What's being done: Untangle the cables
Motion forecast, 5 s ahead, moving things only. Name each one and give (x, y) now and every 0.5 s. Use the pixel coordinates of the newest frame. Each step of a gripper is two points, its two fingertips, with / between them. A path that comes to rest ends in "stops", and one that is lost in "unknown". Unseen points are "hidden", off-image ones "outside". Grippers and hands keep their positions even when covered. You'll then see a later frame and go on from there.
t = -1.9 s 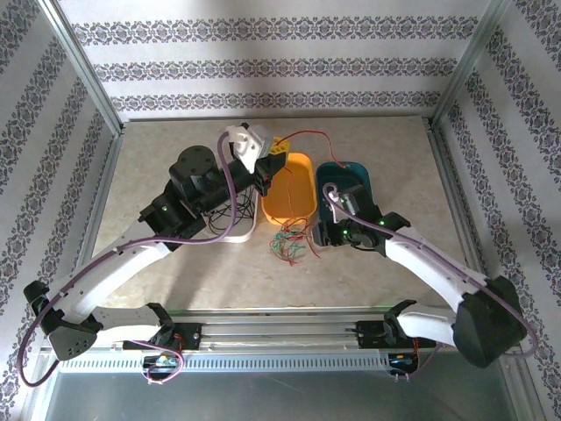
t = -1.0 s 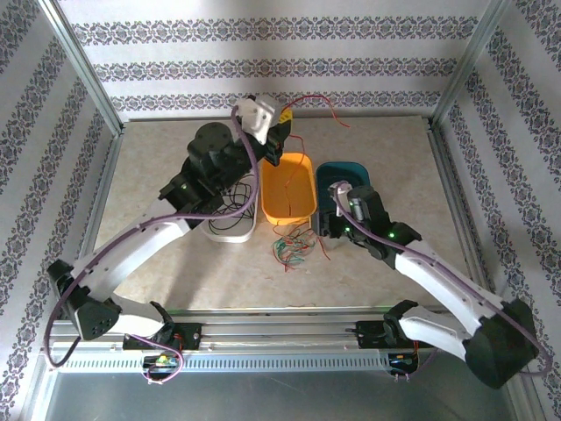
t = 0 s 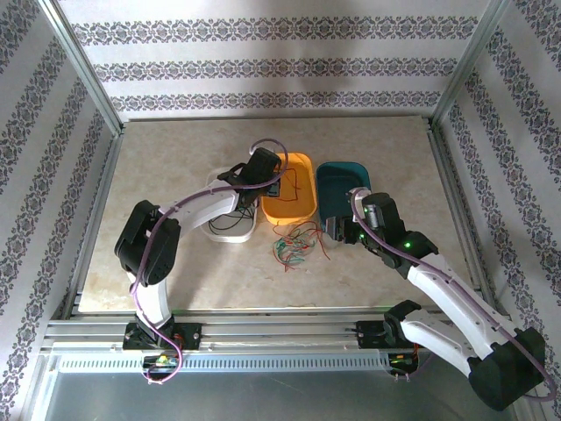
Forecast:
red cable: (302, 238) (302, 238) (302, 238) (302, 238) (303, 238) (302, 224) (296, 216) (287, 206) (291, 202) (288, 185) (279, 147)
red cable: (290, 250) (290, 250) (290, 250) (290, 250) (292, 250) (295, 246) (290, 244) (278, 232) (293, 253) (299, 261) (298, 257)
green cable: (294, 247) (294, 247) (294, 247) (294, 247) (294, 247) (297, 242) (294, 236) (284, 221) (302, 242) (306, 247) (309, 248)
green cable: (289, 252) (289, 252) (289, 252) (289, 252) (291, 252) (295, 247) (291, 242) (280, 228) (297, 251) (302, 255) (304, 256)
robot's left gripper: (269, 181)/(269, 182) (263, 182)/(288, 185) (292, 212)/(307, 225) (289, 225)/(299, 236) (296, 228)/(296, 228) (298, 220)/(298, 220) (296, 224)/(296, 224) (279, 199)/(279, 199) (279, 185)/(279, 185) (268, 166)/(268, 166) (250, 121)/(250, 121)
robot's right gripper: (330, 222)/(345, 220) (317, 237)/(331, 233) (325, 226)/(340, 225) (333, 223)/(348, 224) (318, 237)/(332, 235) (307, 235)/(320, 233) (309, 230)/(309, 230) (297, 216)/(297, 216) (315, 243)/(322, 242) (321, 248)/(329, 247) (325, 250)/(333, 250)

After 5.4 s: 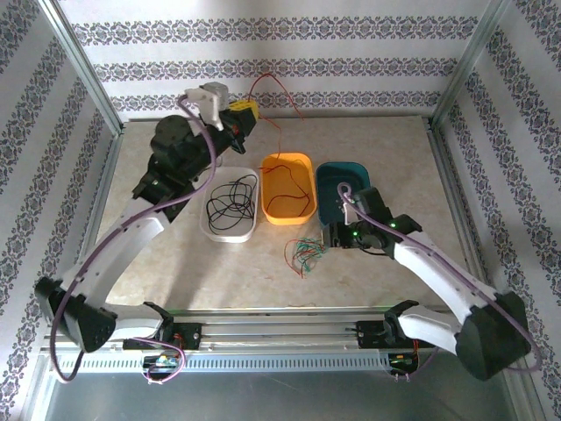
red cable: (273, 116) (285, 152) (289, 179) stops
red cable: (297, 254) (297, 254) (297, 254) (297, 254) (297, 254) (297, 254) (297, 254) (297, 254) (298, 253) (301, 251) (294, 219)
robot's left gripper: (253, 104)/(253, 104) (265, 131)/(265, 131) (270, 182)/(270, 182) (280, 169)/(280, 169) (276, 161)/(302, 167) (279, 215)/(296, 229) (284, 235)/(295, 247) (289, 235)/(295, 242) (290, 248)/(290, 248) (292, 243)/(292, 243) (295, 193)/(295, 193)
robot's right gripper: (326, 237)/(340, 237) (332, 223)/(347, 223) (333, 223)/(347, 223) (334, 224)/(348, 224) (329, 230)/(343, 229) (324, 238)/(339, 237) (322, 242)/(337, 240) (320, 244)/(335, 242) (315, 248)/(329, 247) (328, 238)/(328, 238) (331, 245)/(331, 245)

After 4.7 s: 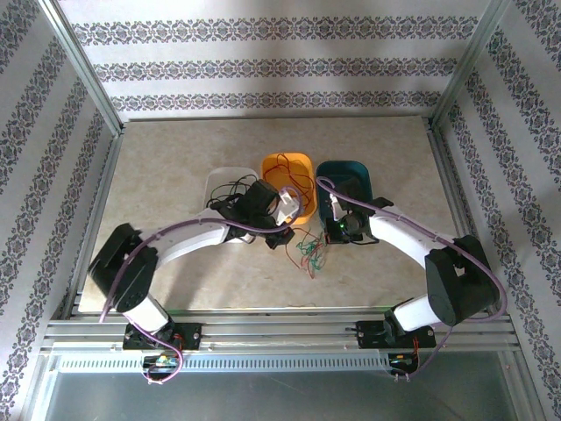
red cable: (302, 249) (289, 204) (285, 174) (289, 157) (289, 168) (286, 181) stops
robot's left gripper: (293, 235)/(293, 235) (281, 167)/(281, 167) (253, 132)/(253, 132) (260, 116)/(260, 116) (279, 140)/(279, 140) (274, 167)/(274, 167) (274, 174)/(274, 174) (276, 180)/(276, 180) (274, 167)/(288, 168) (288, 179)/(307, 189) (302, 237)/(313, 252)
robot's right gripper: (328, 238)/(328, 238) (333, 246)/(333, 246) (336, 248)/(336, 248) (331, 239)/(342, 239) (348, 225)/(363, 227) (349, 224)/(364, 227) (349, 225)/(365, 227) (352, 226)/(368, 228) (352, 226)/(368, 228) (345, 232)/(360, 233) (334, 249)/(346, 248)

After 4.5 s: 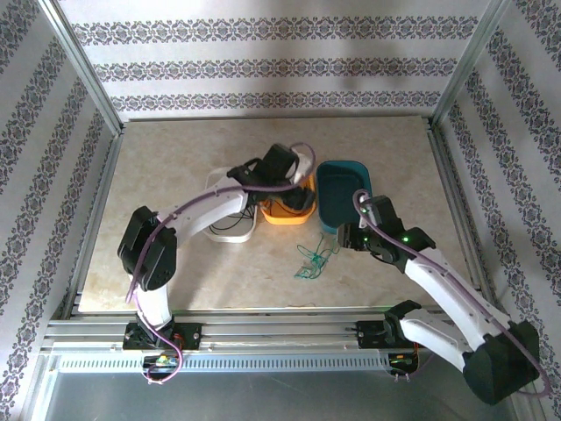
green cable: (321, 252) (321, 252) (320, 252) (320, 253) (323, 249) (325, 245) (323, 240) (315, 236) (307, 233) stops
green cable: (309, 265) (309, 265) (309, 265) (309, 266) (311, 266) (312, 266) (311, 269) (307, 276) (303, 282) stops
teal bin: (345, 196) (345, 196) (345, 196) (345, 196) (345, 196) (345, 196) (344, 197) (342, 200) (341, 202) (340, 206) (340, 207)
robot's left gripper: (292, 187)/(310, 198) (304, 237)/(315, 252) (313, 239)/(322, 255) (325, 242)/(330, 252) (320, 248)/(325, 258) (318, 253)/(319, 254) (315, 233)/(316, 234) (310, 225)/(311, 225) (312, 215)/(312, 216) (311, 217)/(311, 218) (308, 219)/(309, 220)
robot's right gripper: (342, 234)/(358, 235) (334, 248)/(346, 247) (340, 239)/(340, 239) (343, 241)/(343, 241) (349, 234)/(349, 234) (350, 230)/(350, 230) (358, 226)/(358, 226) (334, 231)/(334, 231) (318, 233)/(318, 233) stops

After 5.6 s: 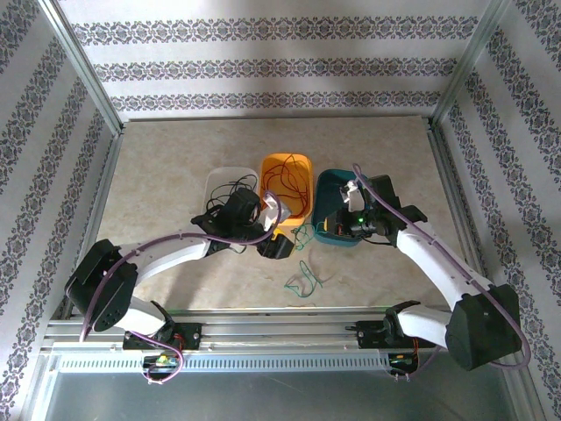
green cable: (306, 233) (306, 232) (309, 227) (317, 216) (319, 214) (319, 215) (320, 214) (327, 209) (331, 207) (330, 208) (331, 203)
robot's left gripper: (284, 236)/(294, 247) (280, 233)/(290, 244) (293, 233)/(294, 234) (282, 236)/(282, 236) (274, 244)/(274, 244) (267, 250)/(267, 250) (273, 237)/(273, 237) (292, 219)/(292, 219) (311, 217)/(311, 217) (312, 218)/(312, 218) (302, 210)/(302, 210)
robot's right gripper: (325, 226)/(325, 226) (324, 225)/(324, 225) (323, 224)/(323, 224) (342, 204)/(342, 204) (385, 194)/(385, 194) (396, 186)/(396, 186) (360, 199)/(369, 202) (363, 201)/(377, 205) (361, 204)/(374, 208) (348, 196)/(359, 199) (361, 203)/(361, 203)

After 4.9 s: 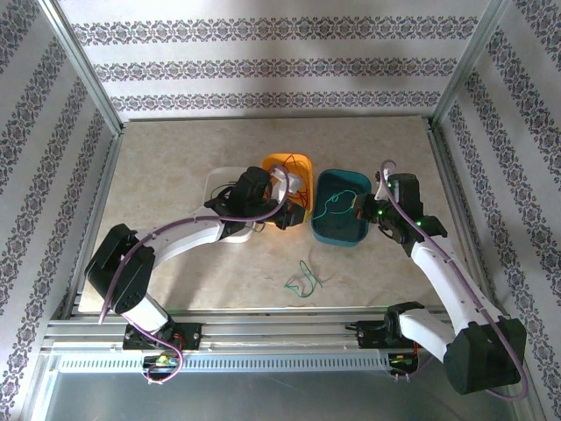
green cable: (331, 205) (330, 196) (337, 193) (341, 195) (343, 191) (344, 179) (342, 173) (344, 173) stops
green cable: (303, 282) (303, 282) (303, 282) (303, 282) (303, 282) (303, 282) (303, 282) (304, 282) (304, 282) (307, 266) (312, 239)
teal bin: (341, 207) (341, 207) (341, 207) (341, 207) (341, 200) (341, 185) (340, 179) stops
robot's left gripper: (308, 214)/(308, 214) (299, 209)/(299, 209) (321, 201)/(321, 201) (317, 186)/(332, 189) (282, 210)/(299, 218) (276, 238)/(291, 250) (266, 224)/(285, 231) (250, 212)/(271, 215) (248, 211)/(269, 214) (269, 207)/(290, 214) (292, 212)/(305, 219)
robot's right gripper: (357, 202)/(357, 202) (370, 204)/(370, 204) (371, 207)/(371, 207) (365, 212)/(374, 216) (365, 229)/(366, 229) (359, 195)/(368, 198) (320, 220)/(333, 218) (301, 275)/(310, 270) (301, 277)/(304, 276) (317, 236)/(317, 236) (318, 219)/(318, 219)

